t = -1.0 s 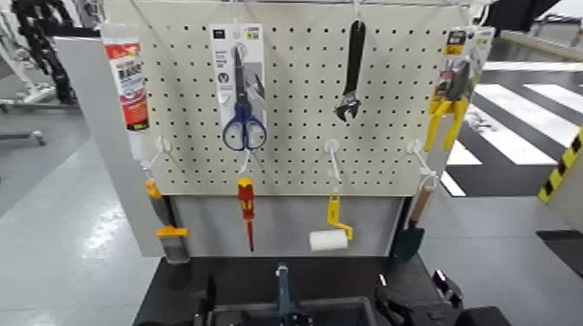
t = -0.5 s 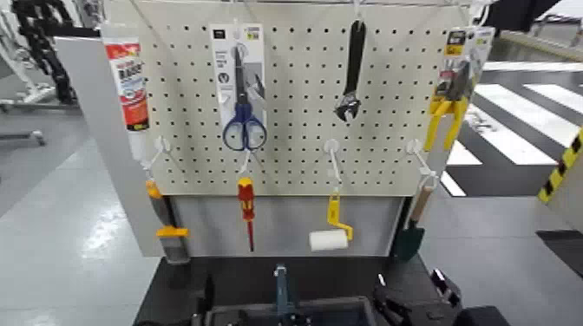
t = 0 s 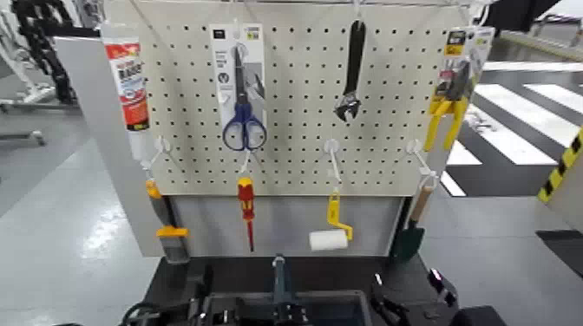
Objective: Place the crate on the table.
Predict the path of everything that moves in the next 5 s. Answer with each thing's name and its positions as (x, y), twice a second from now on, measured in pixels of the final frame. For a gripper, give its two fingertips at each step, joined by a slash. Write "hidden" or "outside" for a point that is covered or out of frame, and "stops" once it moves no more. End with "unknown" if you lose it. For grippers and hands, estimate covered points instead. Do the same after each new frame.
dark blue-grey crate with handle: (283, 317) (278, 313) (279, 309) stops
left gripper: (304, 312)/(302, 322) (299, 304)/(297, 315) (298, 291)/(295, 302) (299, 282)/(296, 293) (295, 273)/(290, 289) (291, 264)/(283, 285) (286, 254)/(276, 282) (260, 245)/(250, 260) (230, 240)/(229, 254) (192, 251)/(213, 262) (151, 267)/(199, 273)

